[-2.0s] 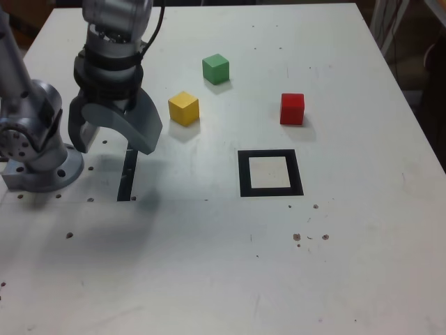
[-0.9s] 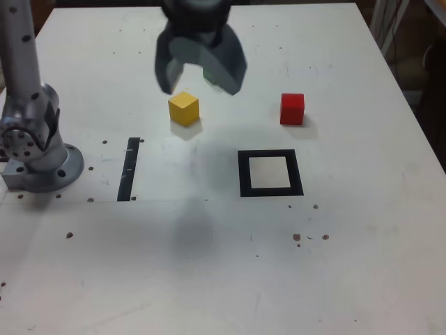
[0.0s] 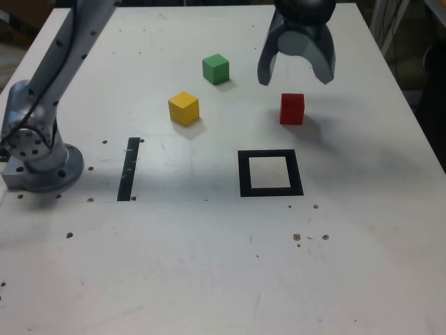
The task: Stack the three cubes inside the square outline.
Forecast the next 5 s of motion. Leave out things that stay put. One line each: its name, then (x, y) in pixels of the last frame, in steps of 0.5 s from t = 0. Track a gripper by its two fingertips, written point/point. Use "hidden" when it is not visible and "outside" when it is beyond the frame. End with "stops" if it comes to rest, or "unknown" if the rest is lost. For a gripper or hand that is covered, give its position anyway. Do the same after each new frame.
red cube: (292, 109) (292, 109) (288, 108) (284, 102) (282, 85) (251, 90) (252, 148) (261, 156) (266, 163) stops
gripper: (323, 95)/(272, 78) (314, 114)/(271, 99) (298, 121)/(271, 111) (288, 117)/(274, 112) (282, 92)/(272, 88) (253, 98)/(241, 94) (250, 156)/(238, 154) (263, 164)/(249, 161) (299, 177)/(250, 167) (303, 152)/(243, 141) (261, 112)/(199, 99)

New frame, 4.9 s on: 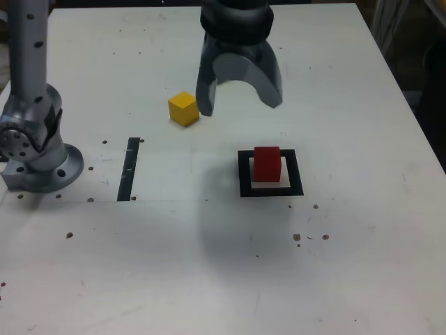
yellow cube: (184, 108) (184, 108) (184, 108) (184, 108) (184, 108) (183, 108) (184, 107) (186, 100) (196, 88) (236, 101) (256, 125)
gripper: (275, 117)/(212, 106) (220, 72)/(162, 59) (202, 91)/(152, 65) (206, 117)/(160, 93) (200, 126)/(162, 104) (187, 123)/(167, 111) (183, 119)/(174, 113) (192, 114)/(184, 110) (194, 96)/(184, 93) (240, 113)/(229, 110) (255, 136)/(244, 133)

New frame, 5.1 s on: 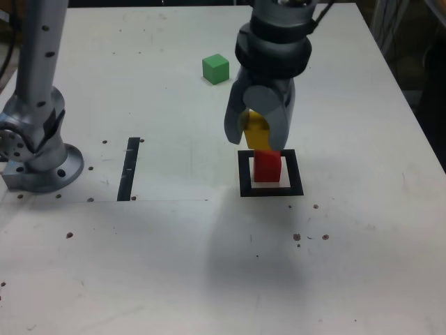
yellow cube: (259, 131) (264, 142) (266, 145) stops
green cube: (216, 69) (216, 69) (216, 69) (216, 69) (216, 69) (216, 69) (216, 69) (216, 69) (217, 69) (219, 69) (232, 58)
gripper: (260, 142)/(249, 138) (265, 153)/(253, 149) (304, 171)/(250, 152) (294, 132)/(232, 111) (253, 66)/(198, 48) (231, 67)/(183, 55) (242, 65)/(204, 70) (233, 69)/(202, 73) (225, 76)/(205, 79) (217, 77)/(208, 78) (223, 67)/(217, 67)

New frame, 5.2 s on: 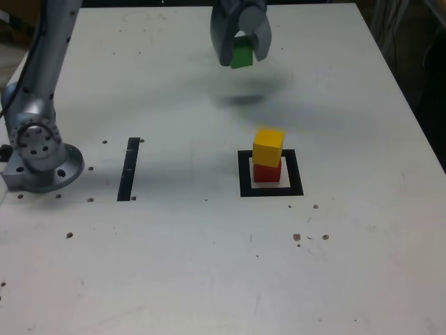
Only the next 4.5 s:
green cube: (240, 52) (251, 59) (260, 86) (265, 113) (265, 124) (269, 128) stops
gripper: (239, 61)/(231, 60) (252, 66)/(242, 65) (264, 99)/(254, 98) (262, 124)/(252, 122) (262, 133)/(250, 130) (304, 146)/(254, 135) (312, 135)/(248, 121) (241, 115)/(175, 100) (197, 165)/(137, 151) (167, 178)/(109, 163)

